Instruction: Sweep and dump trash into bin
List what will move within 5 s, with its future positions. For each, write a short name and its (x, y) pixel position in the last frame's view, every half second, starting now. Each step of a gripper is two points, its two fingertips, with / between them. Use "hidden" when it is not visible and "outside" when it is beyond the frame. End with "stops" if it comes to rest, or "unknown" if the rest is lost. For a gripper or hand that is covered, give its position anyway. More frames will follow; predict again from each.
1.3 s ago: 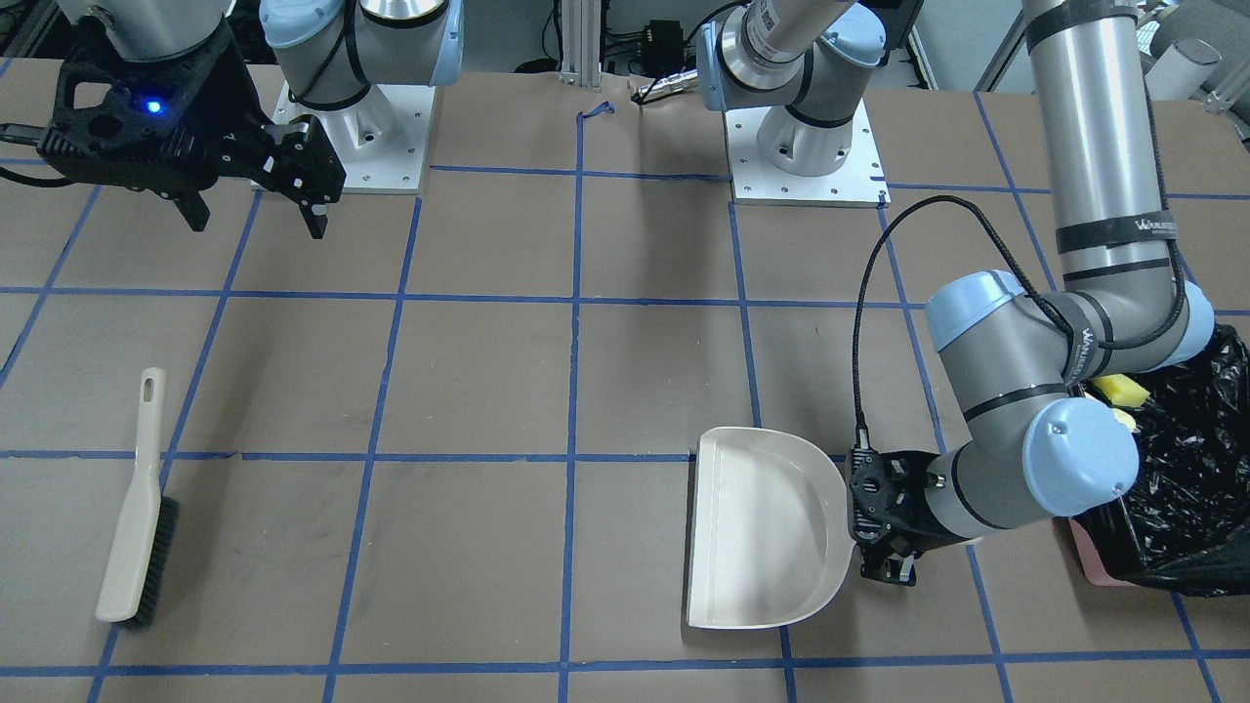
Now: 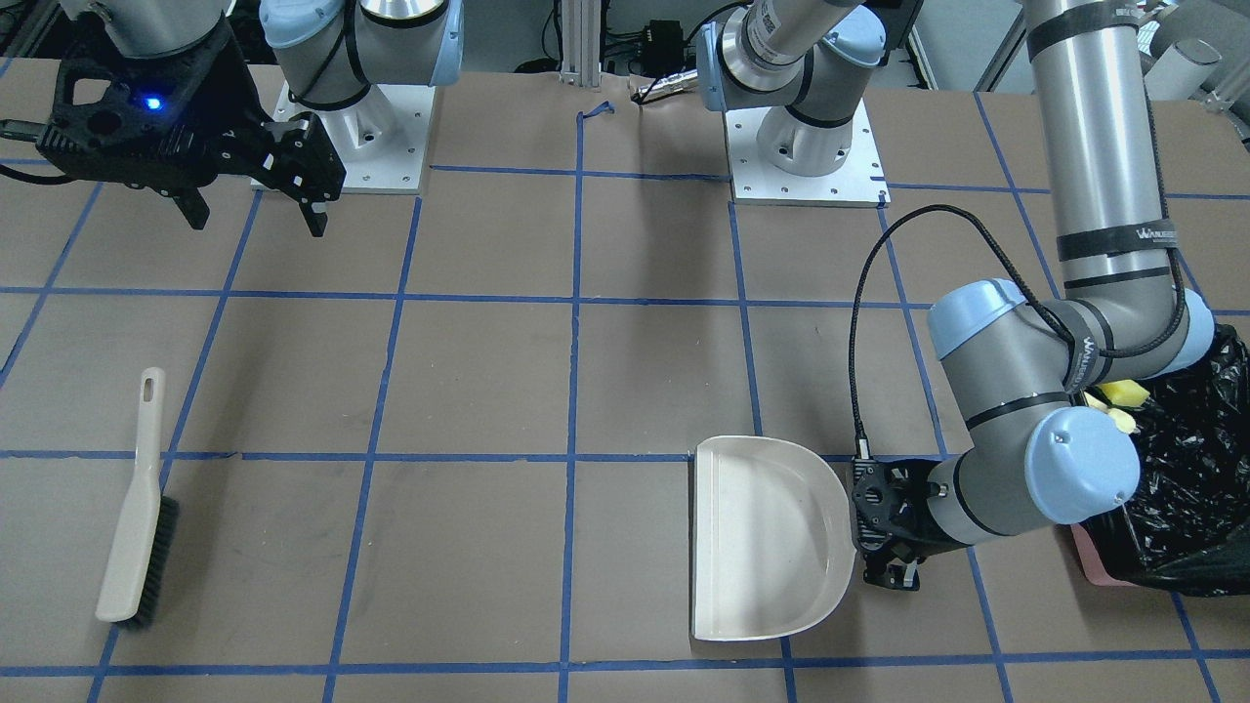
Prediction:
robot's left gripper: (845, 545)/(844, 537) (851, 572)/(845, 513) (874, 580)/(862, 503) (923, 554)/(895, 463) (917, 483)/(860, 395) (918, 413)/(834, 345) (847, 320)/(755, 278) (824, 249)/(732, 222) (860, 242)/(768, 219) (922, 252)/(827, 238) (924, 271)/(830, 267)
robot's right gripper: (322, 233)/(213, 226) (322, 234)/(213, 225) (335, 233)/(228, 229) (338, 229)/(230, 226) (346, 225)/(239, 224) (347, 226)/(240, 226) (346, 220)/(239, 220) stops

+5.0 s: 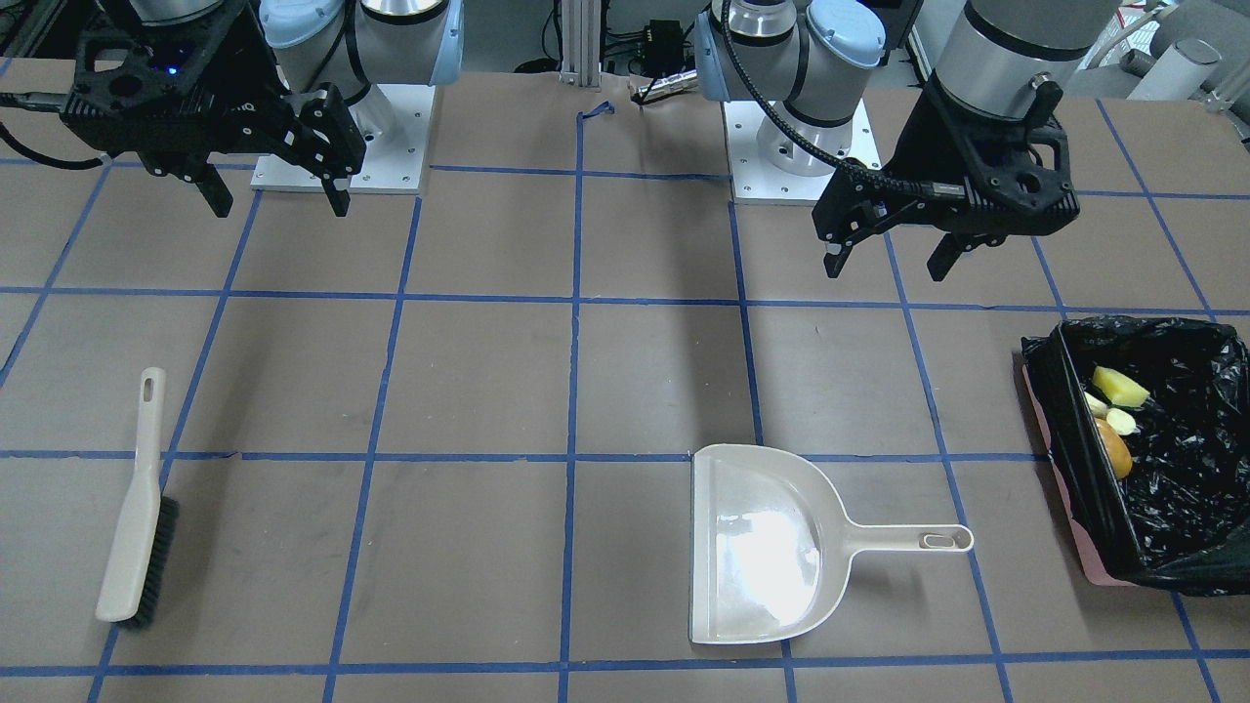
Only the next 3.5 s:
robot's left gripper: (924, 272)/(830, 268) (886, 284)/(789, 275) (875, 282)/(778, 272) (895, 284)/(798, 278) stops

